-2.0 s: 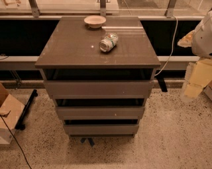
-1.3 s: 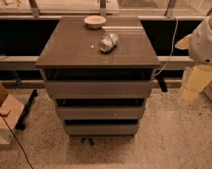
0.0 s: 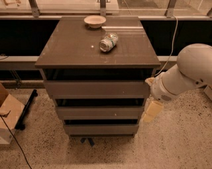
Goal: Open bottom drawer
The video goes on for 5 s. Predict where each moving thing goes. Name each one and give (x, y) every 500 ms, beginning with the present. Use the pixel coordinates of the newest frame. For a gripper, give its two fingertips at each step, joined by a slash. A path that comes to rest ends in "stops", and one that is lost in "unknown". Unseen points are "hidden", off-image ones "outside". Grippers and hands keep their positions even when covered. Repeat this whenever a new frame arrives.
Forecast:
robot gripper with yellow fingers: (145, 81)/(144, 122) (143, 82)/(140, 123) (137, 87)/(133, 127) (134, 95)/(129, 132) (133, 103)/(127, 136) (132, 111)/(124, 140) (132, 114)/(124, 143) (132, 118)/(124, 145) (133, 121)/(125, 147) (135, 124)/(126, 147) (135, 124)/(125, 145)

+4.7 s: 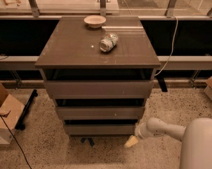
robot gripper with yellow fingers: (136, 124)/(126, 147) (134, 123)/(124, 144) (131, 123)/(122, 142) (128, 122)/(120, 139) (126, 123)/(121, 134) (124, 127)/(122, 133) (123, 129)/(122, 134) (123, 129)/(122, 134) (123, 128)/(120, 136) (124, 125)/(118, 140) (124, 124)/(117, 142)

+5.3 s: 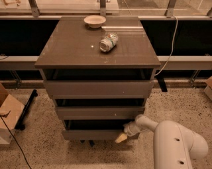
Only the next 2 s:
gray drawer: (101, 131) (101, 131) (101, 132) (101, 134) (101, 135)
robot gripper with yellow fingers: (123, 125)/(116, 142) (122, 128)/(118, 137) (121, 131)/(119, 139) (121, 133)/(119, 141) (122, 136)/(120, 144)

